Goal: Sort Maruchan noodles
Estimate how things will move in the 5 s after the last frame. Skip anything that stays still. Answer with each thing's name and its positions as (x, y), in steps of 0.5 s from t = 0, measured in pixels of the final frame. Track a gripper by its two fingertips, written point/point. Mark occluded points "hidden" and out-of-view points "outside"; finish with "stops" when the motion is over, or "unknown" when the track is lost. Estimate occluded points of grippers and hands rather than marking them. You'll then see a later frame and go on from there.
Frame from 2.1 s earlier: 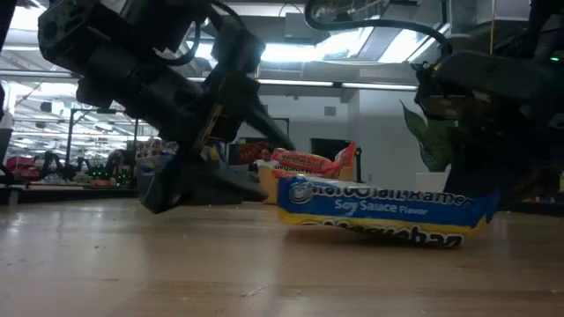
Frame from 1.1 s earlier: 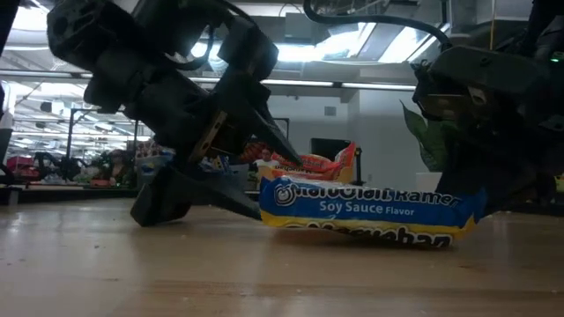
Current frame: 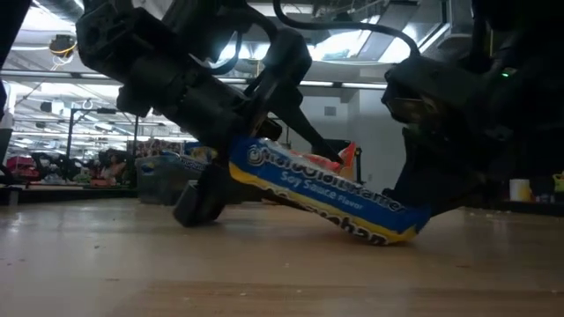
blue soy sauce ramen packet: (328, 191) (331, 191) (293, 82) (226, 99) (174, 118) (179, 137) (186, 144) (188, 148) (184, 150) (180, 151) (179, 153)
robot's left gripper: (303, 222)/(332, 181) (320, 196)/(333, 172) (297, 82)/(301, 64) (203, 69)/(203, 74) (173, 119)/(166, 128) (188, 126)/(181, 136) (194, 138)/(188, 147) (188, 136)/(181, 148) (189, 147)/(181, 158) (185, 146)/(177, 157) (182, 145)/(174, 156)
robot's right gripper: (376, 215)/(376, 215) (408, 148)/(408, 148) (439, 87)/(439, 87) (436, 100)/(436, 100) stops

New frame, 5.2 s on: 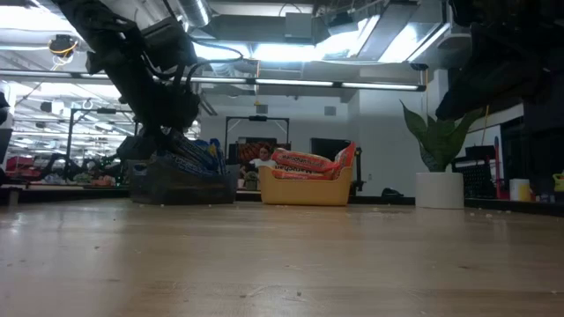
robot's left gripper: (184, 146)/(176, 158) (181, 142)/(173, 151) (177, 132)/(163, 143) (161, 106)/(148, 107) (188, 1)/outside outside (151, 43)/(139, 13) (140, 83)/(125, 56) (146, 96)/(138, 73) (150, 98)/(146, 79) (150, 98)/(146, 79)
robot's right gripper: (439, 103)/(439, 103) (441, 105)/(441, 105) (445, 107)/(445, 107) (434, 98)/(434, 98) (374, 47)/(374, 47) outside (418, 79)/(418, 79) (424, 89)/(424, 89) (435, 96)/(435, 96) stops

